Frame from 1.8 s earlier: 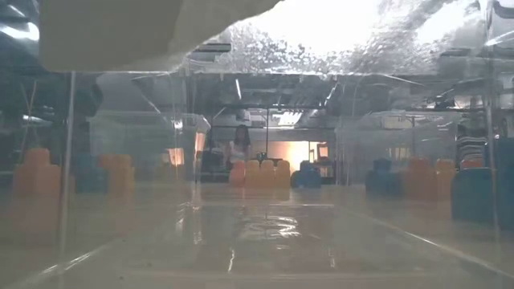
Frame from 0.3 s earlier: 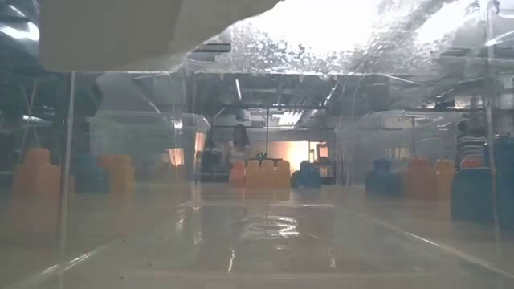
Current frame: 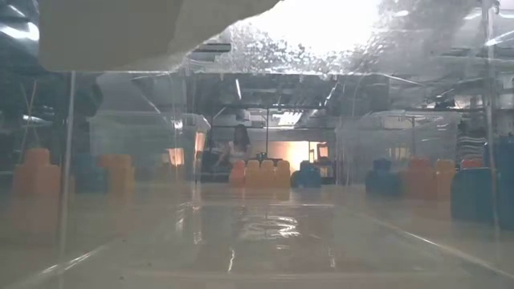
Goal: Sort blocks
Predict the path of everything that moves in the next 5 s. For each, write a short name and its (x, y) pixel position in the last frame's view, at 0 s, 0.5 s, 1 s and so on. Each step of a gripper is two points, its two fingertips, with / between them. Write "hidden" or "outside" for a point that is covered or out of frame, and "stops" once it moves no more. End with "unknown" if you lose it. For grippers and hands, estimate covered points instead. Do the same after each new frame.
red toy block: (420, 179) (420, 179) (420, 179) (420, 179) (420, 179) (422, 179) (428, 178) (430, 142) hidden hidden (406, 175)
blue toy block: (384, 179) (384, 179) (384, 179) (384, 179) (384, 179) (384, 179) (382, 179) (375, 179) stops
right gripper: outside outside outside (385, 114)/(437, 111) (393, 148)/(432, 138) (402, 171)/(446, 168) (411, 188)/(451, 181) (426, 142)/(446, 142) outside outside outside

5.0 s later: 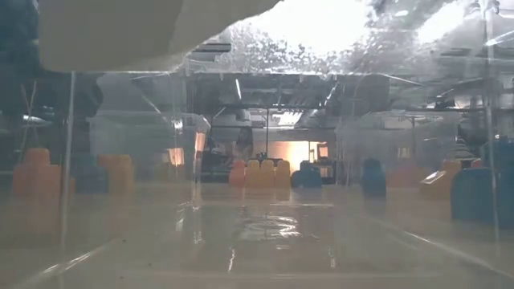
red toy block: (38, 176) (38, 176) (38, 176) (38, 176) (38, 176) (38, 176) (111, 119) (184, 61) hidden hidden (415, 168)
left gripper: outside outside outside outside outside (10, 167)/(55, 165) (89, 113)/(124, 110) (169, 60)/(193, 56) outside outside outside

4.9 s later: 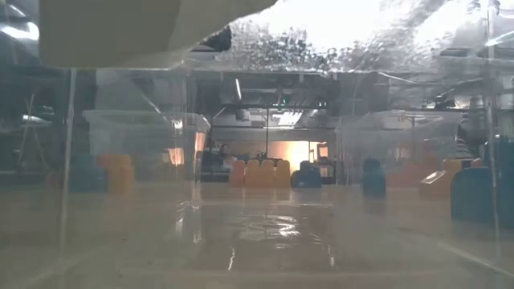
red toy block: (421, 165) (404, 175) stops
left gripper: outside outside outside outside (79, 151)/(105, 150) (80, 153)/(102, 150) (80, 156)/(96, 154) (82, 156)/(101, 154) (80, 136)/(104, 135) (80, 144)/(111, 142) (72, 154)/(103, 151)

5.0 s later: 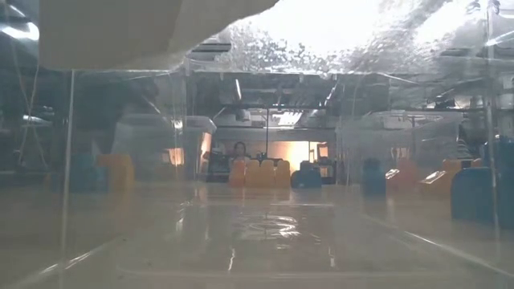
blue toy block: (82, 175) (74, 175) (67, 175) (60, 175) (54, 175) (51, 176) (43, 179) stops
yellow toy block: (120, 173) (124, 173) (124, 173) (125, 173) (125, 173) (127, 173) (134, 173) stops
red toy block: (106, 172) (100, 173) (96, 173) (92, 173) (88, 173) (93, 173) (110, 173) (110, 173) (106, 172) (99, 171) hidden
left gripper: (72, 154)/(103, 151) (64, 167)/(98, 161) (60, 166)/(93, 160) (56, 165)/(88, 159) (54, 164)/(84, 159) (59, 165)/(87, 162) (71, 175)/(94, 171) (84, 176)/(116, 159) (85, 171)/(110, 166) (83, 169)/(103, 162) outside

